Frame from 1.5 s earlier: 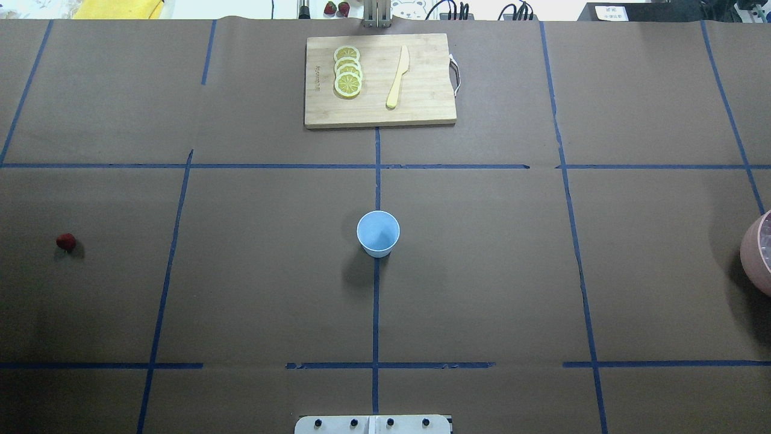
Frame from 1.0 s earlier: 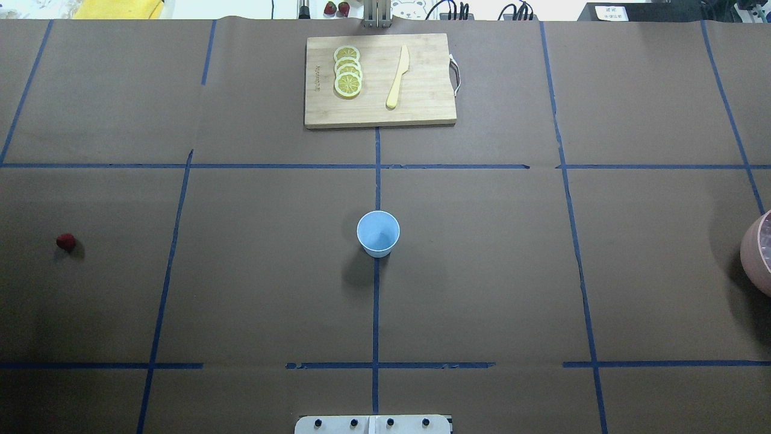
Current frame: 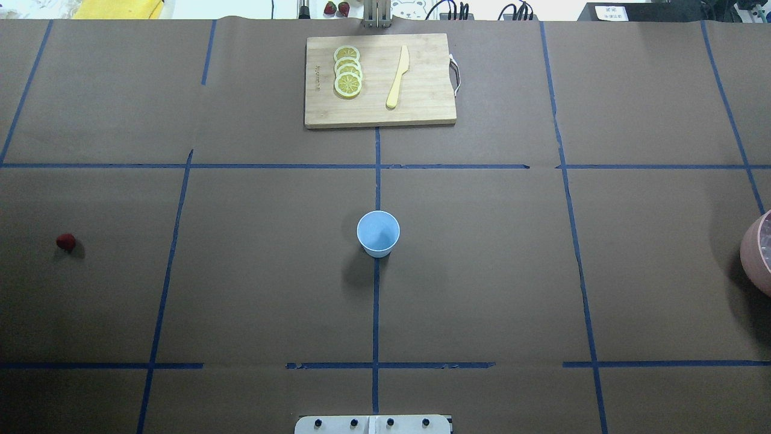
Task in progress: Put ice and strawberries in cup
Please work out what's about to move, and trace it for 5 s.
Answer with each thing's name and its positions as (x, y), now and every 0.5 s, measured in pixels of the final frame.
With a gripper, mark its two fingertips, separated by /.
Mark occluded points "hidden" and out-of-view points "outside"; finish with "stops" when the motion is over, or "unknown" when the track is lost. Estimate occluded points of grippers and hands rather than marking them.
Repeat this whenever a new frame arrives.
robot's right gripper: outside outside outside outside outside (768, 249)/outside (769, 254)/outside (770, 257)/outside stops

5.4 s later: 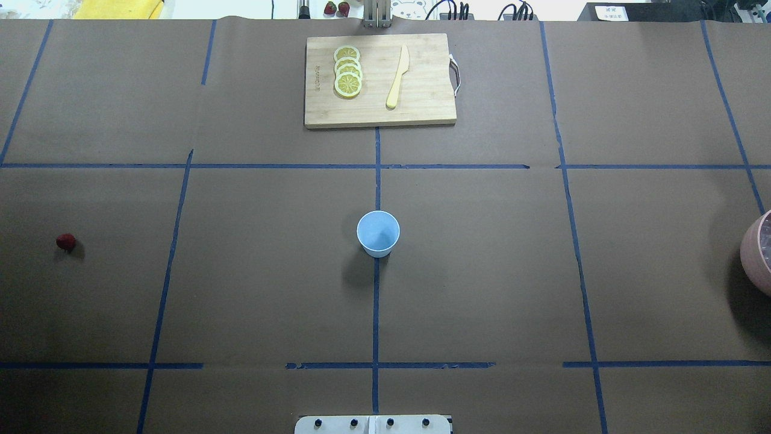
clear ice cube: hidden hidden hidden hidden hidden (624, 131) (508, 170) (424, 193) (383, 214) (378, 224) (373, 239)
robot's right gripper: outside outside outside outside (744, 148)/(755, 144) (606, 143)/(618, 142) (495, 177)/(508, 177) (410, 202)/(423, 201) (372, 221)/(384, 221) (366, 234)/(378, 234) (356, 233)/(382, 233)

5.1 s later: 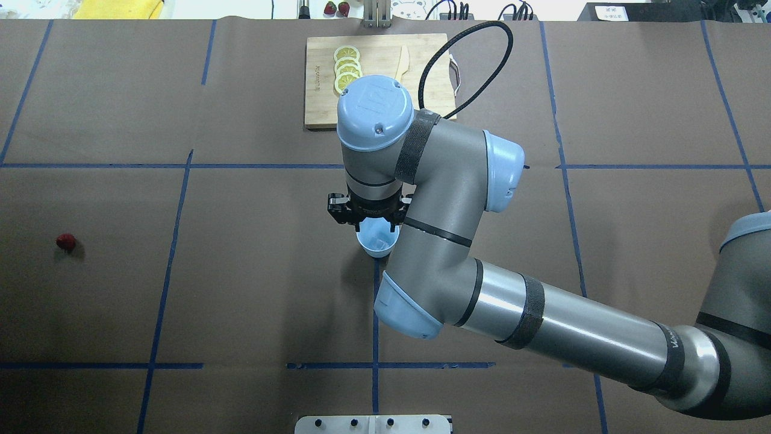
robot's right gripper: (354, 233)/(384, 233) (362, 215)/(402, 217) (442, 184)/(493, 185) (537, 185)/(587, 179) (647, 193)/(695, 182) (734, 209)/outside outside outside outside outside outside

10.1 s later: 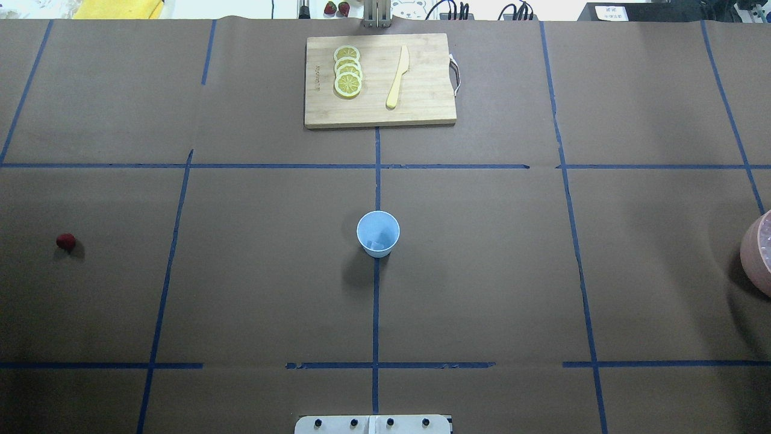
clear ice cube: hidden (731, 141) (614, 145) (469, 172) (380, 205) (370, 218) (375, 220) (379, 235) stops
robot's right gripper: outside (718, 154)/(728, 151) (572, 156)/(583, 154) (457, 178)/(469, 178) (368, 212)/(380, 213) (358, 225)/(370, 225) (365, 228)/(377, 229) (356, 227)/(385, 229) (363, 218)/(415, 221) (472, 196)/(525, 193) (577, 201)/(625, 192)

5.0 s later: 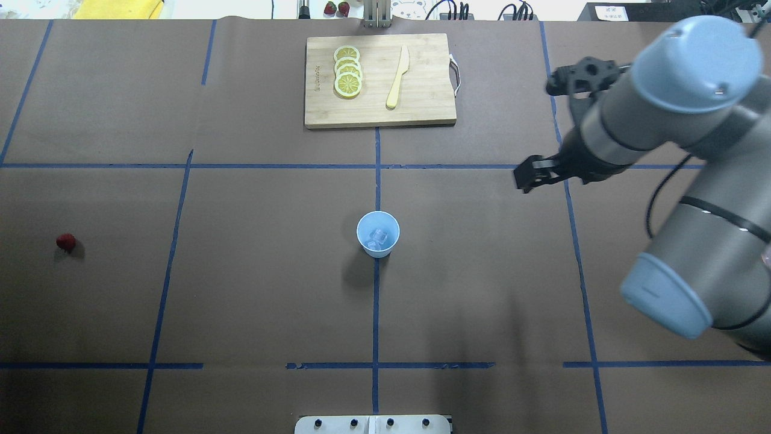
robot's right gripper: (576, 201)/(623, 192) (704, 226)/(746, 212) outside outside (767, 270)/outside (764, 281)/outside (767, 285)/outside (770, 285)/outside outside outside outside

